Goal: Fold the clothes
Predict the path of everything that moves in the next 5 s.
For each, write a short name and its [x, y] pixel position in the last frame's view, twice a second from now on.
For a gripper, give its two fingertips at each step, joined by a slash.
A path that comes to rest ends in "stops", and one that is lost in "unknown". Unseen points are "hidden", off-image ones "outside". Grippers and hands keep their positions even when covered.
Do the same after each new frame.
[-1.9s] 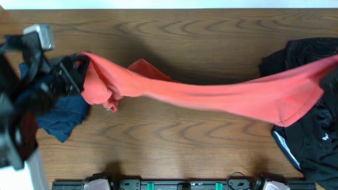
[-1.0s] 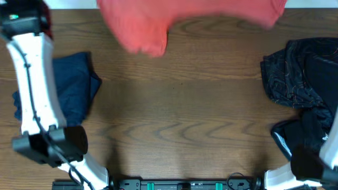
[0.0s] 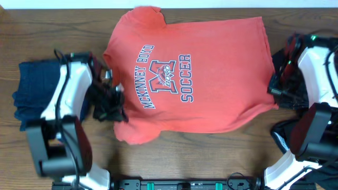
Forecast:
red t-shirt: [189, 77] [188, 73] [186, 68] [186, 66] [186, 66] [186, 66] [186, 67] [186, 72] [185, 82] [184, 96] [184, 98]
robot's left gripper: [127, 122]/[127, 122] [120, 135]/[120, 135] [110, 87]/[110, 87] [110, 80]/[115, 75] [116, 111]/[128, 99] [107, 114]/[120, 103] [112, 115]/[117, 110] [114, 111]/[115, 111] [103, 127]/[103, 127] [96, 140]/[98, 139] [96, 127]/[107, 120]
robot's right gripper: [276, 105]/[276, 105] [286, 117]/[286, 117] [286, 85]/[286, 85] [275, 69]/[277, 70] [270, 88]/[279, 93] [266, 93]/[276, 99] [269, 96]/[271, 97] [271, 100]/[271, 100] [278, 109]/[278, 109] [277, 119]/[278, 120] [280, 100]/[292, 108]

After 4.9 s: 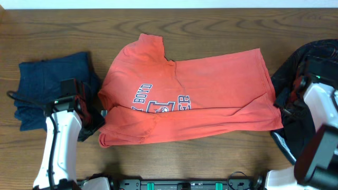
robot's left gripper: [89, 132]/[100, 124] [124, 127]/[138, 123] [143, 139]/[146, 139] [139, 141]/[145, 141] [140, 141]/[145, 140] [140, 143]/[143, 143] [148, 119]/[149, 119] [143, 116]/[154, 115] [135, 120]/[146, 119] [135, 124]/[146, 122] [135, 124]/[146, 123]
robot's right gripper: [280, 106]/[291, 114] [277, 96]/[289, 104] [276, 97]/[288, 105] [276, 97]/[288, 105] [276, 97]/[288, 105] [276, 97]/[288, 105] [276, 97]/[288, 105] [276, 97]/[288, 105] [278, 72]/[283, 73] [274, 77]/[277, 78] [312, 95]/[314, 96]

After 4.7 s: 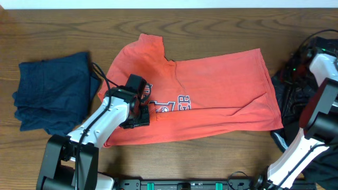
red t-shirt: [184, 98] [184, 98] [184, 98] [184, 98] [184, 98] [184, 98] [184, 98] [185, 98] [186, 99] [188, 106] [189, 114]
robot's left gripper: [135, 124]/[146, 122] [134, 124]/[147, 123] [133, 126]/[146, 125] [116, 76]/[136, 72] [117, 48]/[135, 47] [137, 47]/[142, 47] [138, 52]/[139, 52] [138, 57]/[139, 57] [138, 62]/[138, 62] [130, 73]/[130, 73] [122, 104]/[123, 104]
robot's right gripper: [284, 83]/[287, 84] [329, 106]/[332, 109] [327, 69]/[332, 74] [270, 56]/[285, 61] [261, 60]/[278, 65] [263, 55]/[280, 59] [253, 43]/[270, 46] [245, 46]/[260, 48] [257, 52]/[257, 52] [276, 65]/[276, 65] [280, 91]/[280, 91]

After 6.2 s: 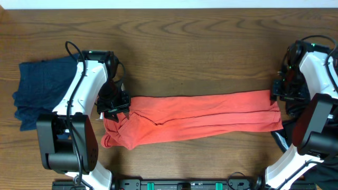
red t-shirt: [189, 118] [189, 118] [189, 118] [189, 118] [189, 118] [189, 118] [192, 118] [207, 115] [193, 116] stops
robot's left gripper: [119, 121]/[129, 119] [120, 130]/[133, 127] [126, 127]/[126, 127] [119, 111]/[127, 109] [115, 113]/[125, 111] [111, 106]/[123, 103] [112, 106]/[124, 103] [112, 106]/[124, 103] [111, 106]/[125, 102] [109, 109]/[127, 104] [126, 123]/[145, 115]
robot's right gripper: [272, 104]/[288, 107] [267, 106]/[284, 110] [267, 106]/[283, 110] [267, 106]/[283, 110] [266, 106]/[285, 110] [261, 111]/[279, 114] [270, 112]/[270, 112] [290, 97]/[290, 97] [235, 97]/[240, 96] [221, 102]/[235, 98] [240, 98]/[258, 96]

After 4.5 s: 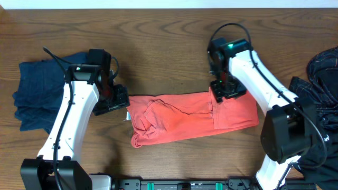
red t-shirt: [193, 116] [194, 116] [196, 115] [165, 112] [177, 111] [183, 112] [185, 113] [185, 113] [185, 113] [189, 113] [190, 112]
robot's left gripper: [109, 109]/[127, 104] [126, 123]/[145, 115] [149, 124]/[150, 124] [115, 107]/[116, 107] [152, 97]/[153, 97] [191, 118]/[192, 118] [202, 111]/[214, 116] [146, 79]/[162, 80] [138, 97]/[152, 95] [142, 100]/[156, 98] [145, 99]/[159, 97]
robot's right gripper: [221, 102]/[235, 98] [240, 98]/[258, 96] [242, 99]/[259, 98] [263, 99]/[281, 100] [268, 99]/[286, 101] [266, 100]/[284, 102] [263, 100]/[281, 102] [208, 96]/[222, 93] [181, 103]/[192, 96] [223, 100]/[228, 99] [212, 97]/[219, 96]

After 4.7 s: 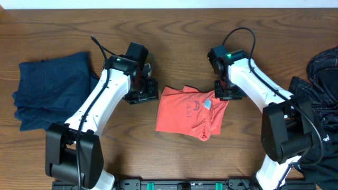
red t-shirt: [191, 112] [190, 112] [190, 112] [204, 117] [205, 115] stops
robot's left gripper: [144, 100]/[158, 98] [145, 99]/[159, 97] [144, 99]/[159, 97] [145, 98]/[159, 96] [161, 85]/[176, 85] [171, 113]/[186, 115] [165, 134]/[181, 135] [167, 132]/[183, 133] [169, 92]/[193, 94] [186, 94]/[205, 99] [206, 104]/[207, 105]
robot's right gripper: [228, 100]/[235, 100] [195, 103]/[203, 100] [205, 123]/[209, 122] [228, 118]/[233, 118] [237, 99]/[249, 100] [218, 120]/[232, 120] [223, 116]/[237, 117] [232, 82]/[247, 84] [240, 91]/[257, 92] [241, 96]/[260, 98] [244, 96]/[264, 98]

